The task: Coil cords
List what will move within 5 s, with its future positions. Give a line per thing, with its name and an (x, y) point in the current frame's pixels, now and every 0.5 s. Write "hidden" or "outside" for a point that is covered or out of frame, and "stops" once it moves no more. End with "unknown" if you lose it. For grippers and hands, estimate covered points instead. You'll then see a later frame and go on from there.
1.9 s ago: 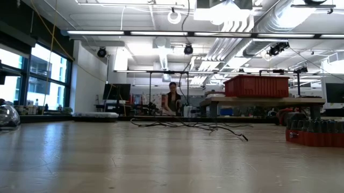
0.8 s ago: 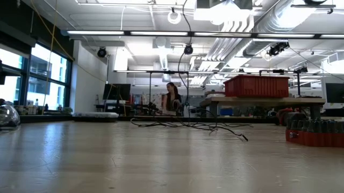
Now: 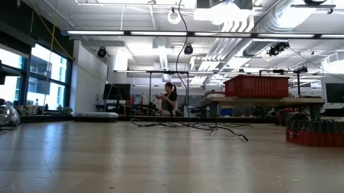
black cord: (187, 103) (186, 102) (188, 102) (185, 93) (186, 93) (187, 95) (187, 98) (187, 92) (183, 92) (182, 102) (187, 100)

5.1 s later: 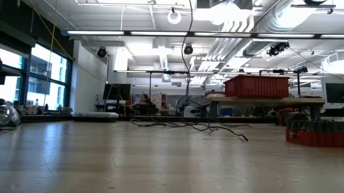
black cord: (188, 99) (188, 96) (185, 99) (183, 102) (182, 104) (185, 101) (188, 99) (190, 90) (192, 86) stops

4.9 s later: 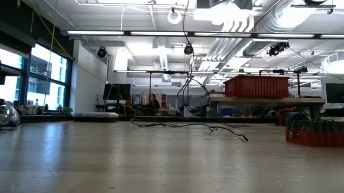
black cord: (192, 86) (194, 85) (198, 84) (202, 77) (201, 73) (176, 95) (159, 109) (165, 102) (173, 97) (171, 99) (176, 95)

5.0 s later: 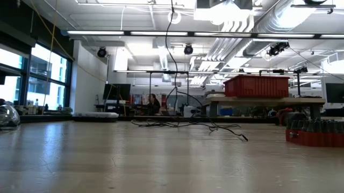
black cord: (177, 95) (172, 96) (175, 94) (182, 86) (177, 84) (171, 82) (166, 76) (162, 70) (155, 78) (168, 107) (178, 108)

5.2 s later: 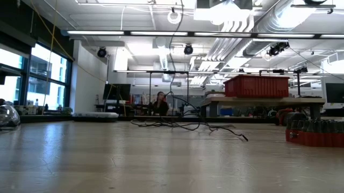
black cord: (175, 101) (175, 101) (175, 100) (180, 93) (181, 93) (181, 88) (182, 83) (182, 77) (182, 76) stops

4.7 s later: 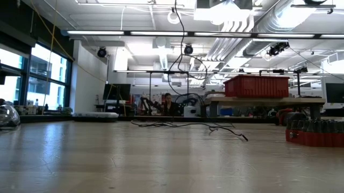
black cord: (184, 71) (184, 77) (180, 69) (178, 66) (183, 77) (188, 81) (190, 79) (189, 76) (187, 76) (185, 80) (183, 82)

